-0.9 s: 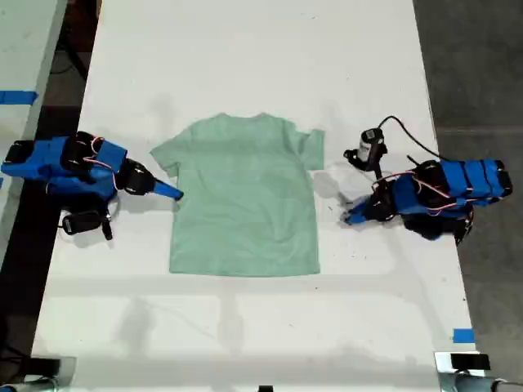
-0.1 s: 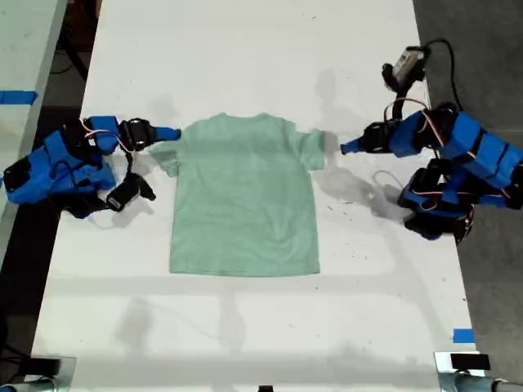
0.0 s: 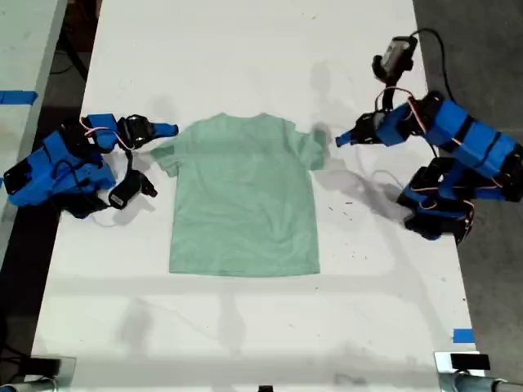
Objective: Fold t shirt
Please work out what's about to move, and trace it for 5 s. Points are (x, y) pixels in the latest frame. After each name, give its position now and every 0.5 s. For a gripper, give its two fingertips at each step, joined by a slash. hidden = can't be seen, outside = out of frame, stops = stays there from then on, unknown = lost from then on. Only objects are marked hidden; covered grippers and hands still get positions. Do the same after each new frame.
robot's left gripper: (179, 132)/(179, 132) (179, 133)/(179, 133) (180, 134)/(180, 134) (180, 134)/(180, 134) (180, 134)/(180, 134) (180, 134)/(180, 134) (180, 134)/(180, 134) (180, 137)/(180, 137) (180, 146)/(180, 146) stops
robot's right gripper: (351, 141)/(343, 141) (338, 122)/(324, 121) (322, 129)/(314, 129) (320, 121)/(319, 121) (277, 143)/(275, 143) (265, 164)/(250, 171) (316, 174)/(314, 175) (354, 205)/(353, 205) (350, 212)/(341, 214) (355, 189)/(352, 189) (354, 187)/(353, 187)

